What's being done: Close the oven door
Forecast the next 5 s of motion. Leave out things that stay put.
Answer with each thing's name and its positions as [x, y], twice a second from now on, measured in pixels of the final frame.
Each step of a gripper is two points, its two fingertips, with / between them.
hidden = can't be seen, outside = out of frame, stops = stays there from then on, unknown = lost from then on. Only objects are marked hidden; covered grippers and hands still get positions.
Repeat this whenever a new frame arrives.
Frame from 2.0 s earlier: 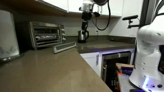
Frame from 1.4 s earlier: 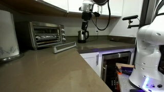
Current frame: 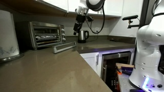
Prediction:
gripper: [78, 33]/[75, 35] [73, 38]/[70, 39] [71, 40]/[71, 40] [71, 43]/[71, 43] [71, 47]/[71, 47] [70, 48]/[70, 48] [69, 48]/[69, 48] [69, 49]/[69, 49] [69, 48]/[69, 48] [69, 47]/[69, 47] [69, 46]/[69, 46]

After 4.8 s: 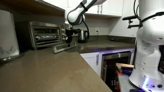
glass toaster oven door: [58, 46] [57, 44] [57, 43] [56, 41] [56, 40] [55, 39] [54, 38] [53, 36] stops
gripper: [69, 46]/[69, 46] [69, 45]/[69, 45] [70, 42]/[70, 42] [71, 39]/[70, 39] [70, 38]/[70, 38] [70, 35]/[70, 35] [70, 33]/[70, 33] [68, 30]/[68, 30] [65, 25]/[65, 25] [60, 19]/[60, 19] [67, 23]/[67, 23]

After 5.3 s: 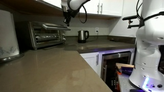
gripper: [68, 26]/[68, 26] [66, 28]/[66, 28] [64, 27]/[64, 27] [64, 29]/[64, 29] [65, 30]/[65, 30] [65, 28]/[65, 28] [68, 27]/[68, 27] [69, 29]/[69, 29] [68, 32]/[68, 32] [64, 30]/[64, 30] [61, 28]/[61, 28]

